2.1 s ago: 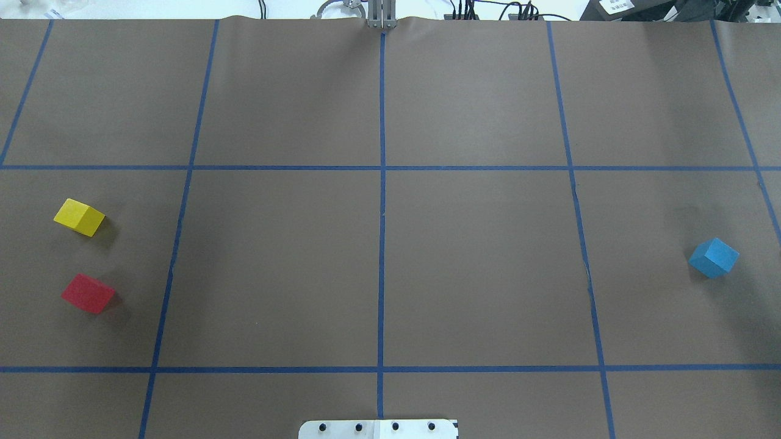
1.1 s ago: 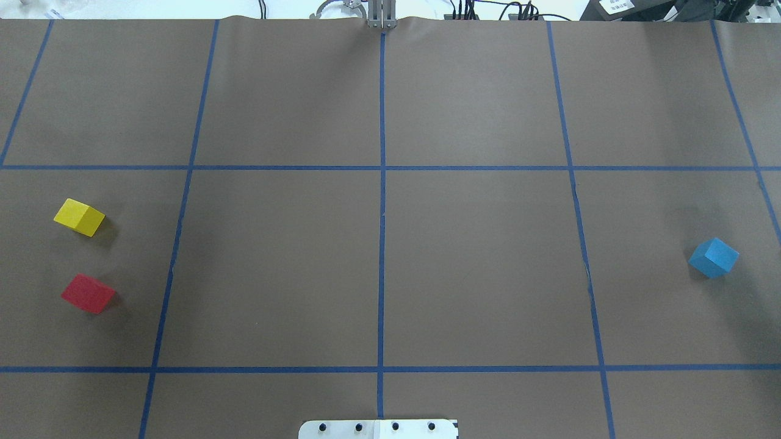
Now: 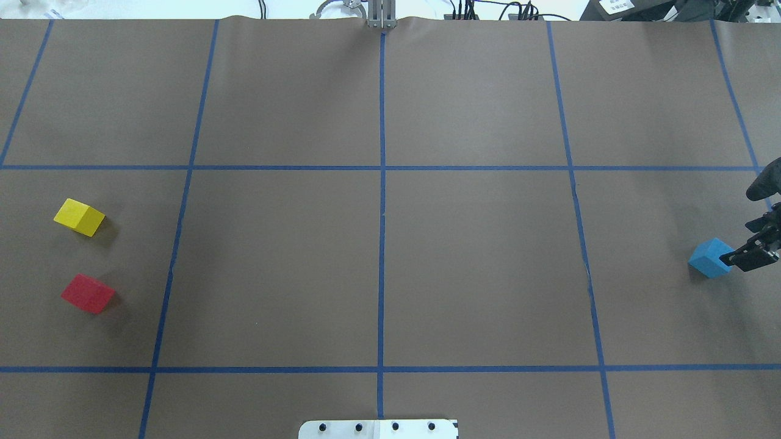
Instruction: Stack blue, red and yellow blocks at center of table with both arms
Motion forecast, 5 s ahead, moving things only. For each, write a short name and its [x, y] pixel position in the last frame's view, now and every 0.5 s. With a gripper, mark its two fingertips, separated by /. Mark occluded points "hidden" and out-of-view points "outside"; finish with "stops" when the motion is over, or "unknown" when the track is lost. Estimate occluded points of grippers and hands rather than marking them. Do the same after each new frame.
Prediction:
blue block: [714, 257] [714, 257] [714, 257] [705, 251] [614, 211] [473, 194] [413, 200] [389, 203] stops
robot's right gripper: [727, 260]/[752, 230] [721, 271]/[740, 238] [710, 275]/[724, 248] [700, 264]/[709, 245] [619, 199]/[637, 186] [453, 197]/[478, 194] [380, 203]/[405, 203] [374, 206]/[398, 206] [373, 209]/[397, 210] [375, 210]/[399, 211] [368, 209]/[405, 209]

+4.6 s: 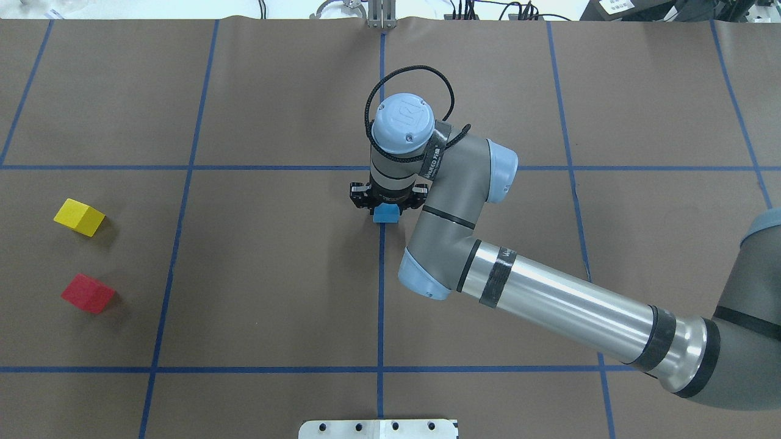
robot's left gripper: outside outside outside outside outside outside outside outside outside/[8, 172] outside/[39, 187] outside/[39, 197]
robot's right gripper: [375, 210]/[399, 211] [366, 209]/[406, 209] [357, 197]/[402, 197] [400, 170]/[446, 174] [467, 172]/[512, 178] [508, 178]/[553, 185] [567, 182]/[613, 185] [640, 184]/[686, 182] [703, 190]/[749, 185] [748, 188]/outside [765, 191]/outside

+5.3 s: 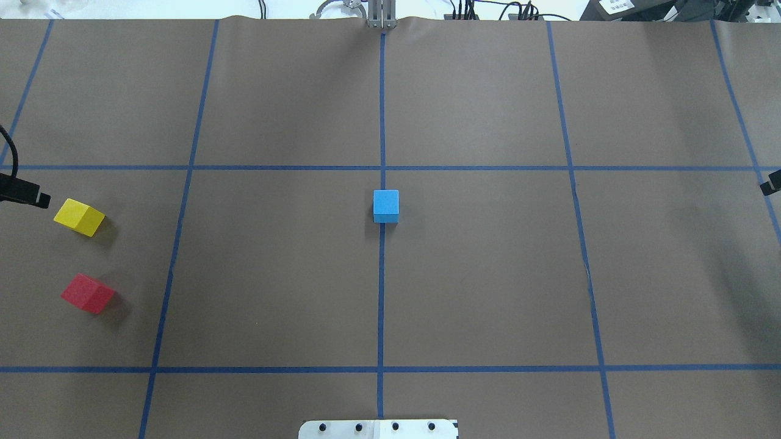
red block: [89, 294] [89, 294] [89, 294] [89, 294] [89, 294] [89, 294] [89, 294] [90, 294] [99, 287] [141, 251] [221, 217]
robot's left gripper: outside/[47, 202] [9, 200]/[55, 211] [26, 229]/[69, 246] [50, 261]/[89, 281] [59, 276]/[96, 297] [63, 280]/[100, 301] [68, 285]/[104, 306] [73, 286]/[107, 305] [84, 286]/[106, 298] [131, 250]/[157, 258] [216, 215]/[246, 219]

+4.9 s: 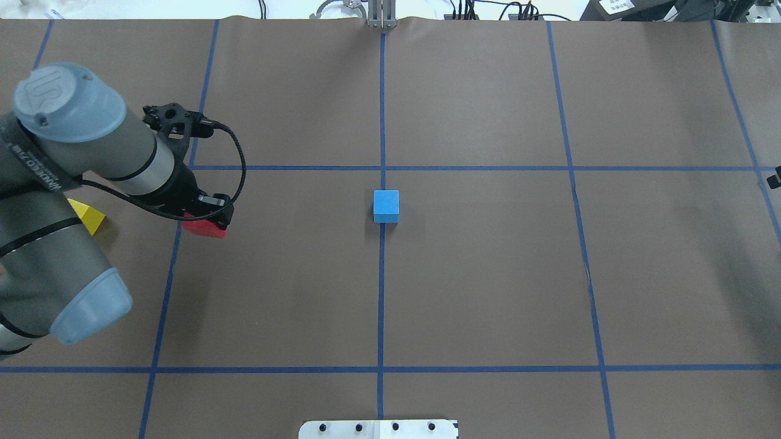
red block: [205, 221] [268, 207] [308, 199] [344, 188] [365, 187] [377, 191] [384, 193] stops
robot's left gripper: [196, 220]/[225, 225] [263, 205]/[293, 208] [314, 194]/[344, 198] [342, 186]/[370, 190] [359, 184]/[386, 187] [367, 196]/[395, 196] stops

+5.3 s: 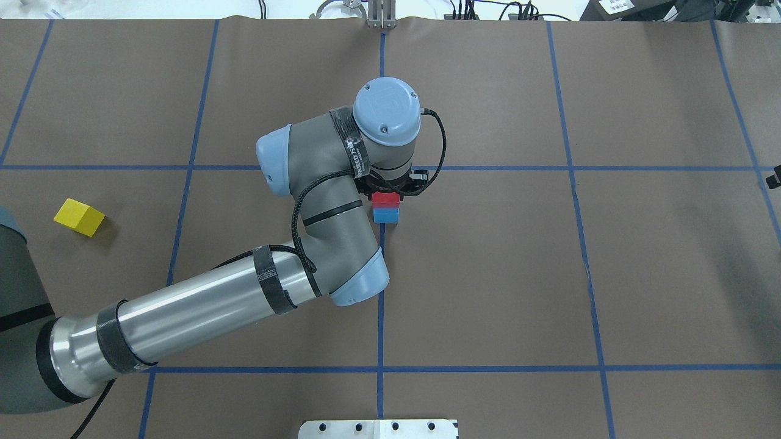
yellow block: [79, 217] [79, 217] [79, 217] [79, 217] [79, 217] [79, 217] [79, 217] [79, 217] [82, 215] [103, 204] [208, 170]
robot's left gripper: [374, 196]/[401, 196] [366, 194]/[411, 196] [334, 194]/[384, 200] [179, 167]/[228, 184] [73, 166]/[111, 188] [59, 191]/[93, 212] [52, 203]/[87, 221] [53, 205]/[88, 222] [59, 205]/[92, 220] [92, 196]/[114, 203] [201, 163]/[230, 164]
robot's right gripper: [776, 184]/outside [775, 183]/outside [774, 182]/outside [768, 174]/outside [763, 168]/outside [763, 167]/outside [763, 167]/outside [762, 166]/outside [762, 165]/outside [761, 164]/outside [758, 160]/outside

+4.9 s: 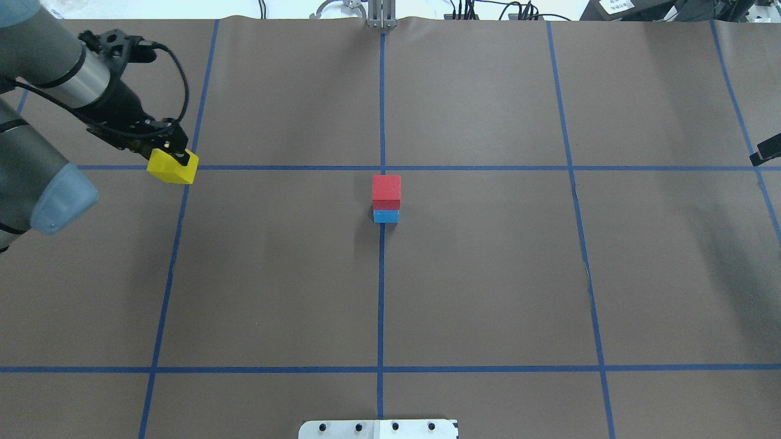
yellow block: [172, 166] [300, 178] [368, 173] [377, 176] [383, 178] stops
robot's left gripper: [166, 161]/[193, 163] [294, 172]/[324, 174] [355, 169]/[385, 171] [369, 170]/[398, 173] [370, 173]/[399, 175] [370, 173]/[399, 175] [371, 174]/[400, 176] [373, 176]/[402, 178] [379, 174]/[407, 174] [379, 176]/[408, 176] [372, 178]/[401, 178]

